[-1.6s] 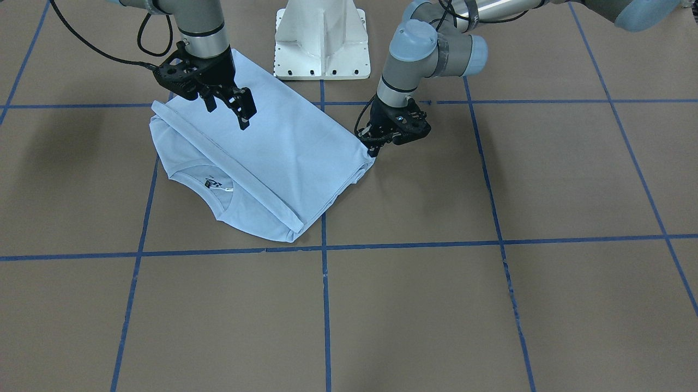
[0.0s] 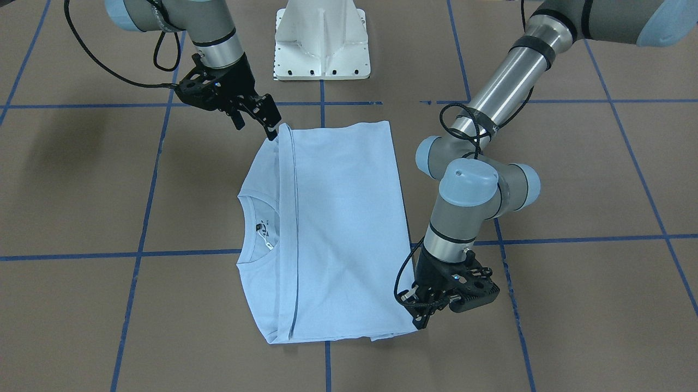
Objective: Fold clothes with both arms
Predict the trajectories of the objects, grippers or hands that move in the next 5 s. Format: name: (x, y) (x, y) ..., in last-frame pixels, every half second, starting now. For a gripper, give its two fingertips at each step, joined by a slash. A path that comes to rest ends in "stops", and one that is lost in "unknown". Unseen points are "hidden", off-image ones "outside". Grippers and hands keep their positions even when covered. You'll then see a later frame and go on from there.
robot's left gripper: (419, 326)/(418, 326) (427, 307)/(408, 311) (430, 290)/(412, 294) (434, 288)/(416, 292) (436, 287)/(419, 291) (436, 287)/(418, 291) (432, 286)/(415, 290) (430, 285)/(412, 289) stops
robot's right gripper: (273, 139)/(243, 130) (286, 129)/(252, 126) (299, 130)/(267, 138) (294, 134)/(280, 139) (294, 132)/(282, 136) (287, 135)/(285, 135) (268, 140)/(268, 140) (254, 132)/(253, 132) (255, 128)/(250, 129) (265, 132)/(242, 138) (263, 149)/(250, 152)

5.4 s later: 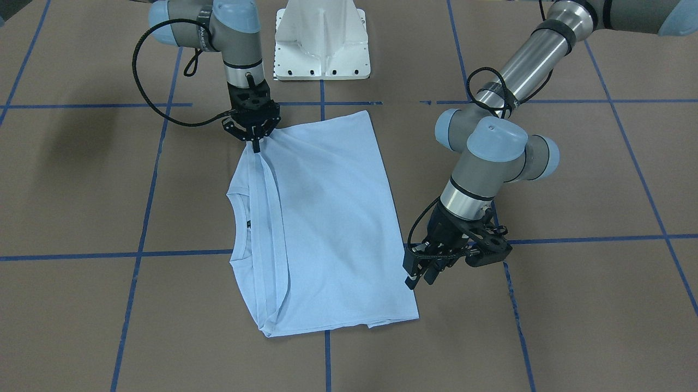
robot's right gripper: (256, 152)/(256, 152) (248, 149)/(248, 149) (246, 148)/(246, 148) (262, 143)/(242, 145) (273, 138)/(244, 131) (276, 144)/(249, 134) (274, 149)/(248, 138) (273, 148)/(247, 138) (272, 150)/(246, 139) (264, 149)/(254, 144) (264, 143)/(261, 142)

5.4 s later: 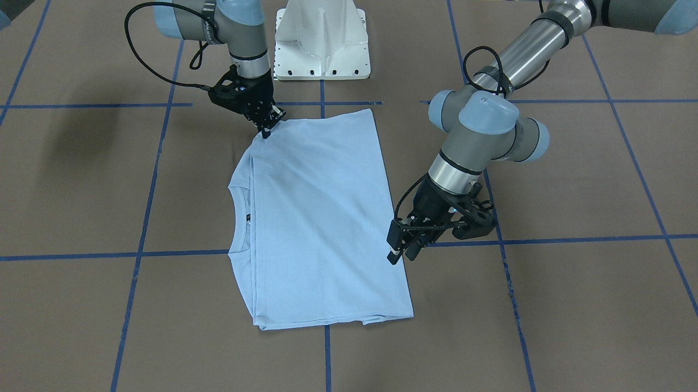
light blue T-shirt: (318, 224) (318, 224) (318, 224) (318, 224) (318, 224) (318, 219) (318, 209) (319, 206) (320, 211) (321, 215) (325, 227)
robot's left gripper: (409, 261)/(392, 264) (376, 177)/(361, 179) (376, 129)/(359, 132) (375, 117)/(360, 121) (373, 115)/(361, 119) (366, 116)/(365, 116) (363, 101)/(363, 101) (356, 70)/(356, 70) (369, 94)/(369, 94) (385, 147)/(385, 147) (395, 207)/(394, 207)
robot's right gripper: (266, 138)/(263, 137) (266, 136)/(264, 135) (266, 136)/(264, 135) (266, 136)/(264, 135) (267, 135)/(264, 134) (267, 134)/(265, 134) (264, 129)/(262, 128) (267, 102)/(265, 101) (261, 126)/(259, 125) (268, 189)/(266, 187) (276, 233)/(275, 232)

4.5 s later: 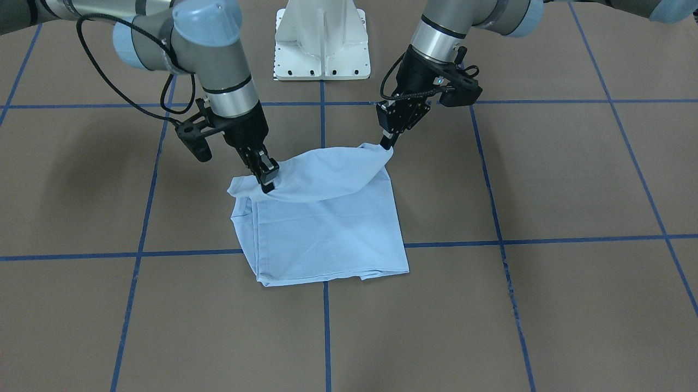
light blue T-shirt: (321, 216) (325, 228) (330, 240) (334, 250) stops
robot's left gripper: (386, 149)/(385, 150) (395, 211)/(395, 211) (429, 294)/(422, 295) (444, 294)/(419, 298) (465, 248)/(440, 246) (572, 231)/(543, 222) outside/(682, 214) outside outside stops
robot's right gripper: (269, 192)/(267, 191) (277, 235)/(275, 234) (277, 289)/(259, 273) (280, 294)/(248, 270) (269, 265)/(235, 248) (146, 258)/(106, 252) outside outside outside outside outside

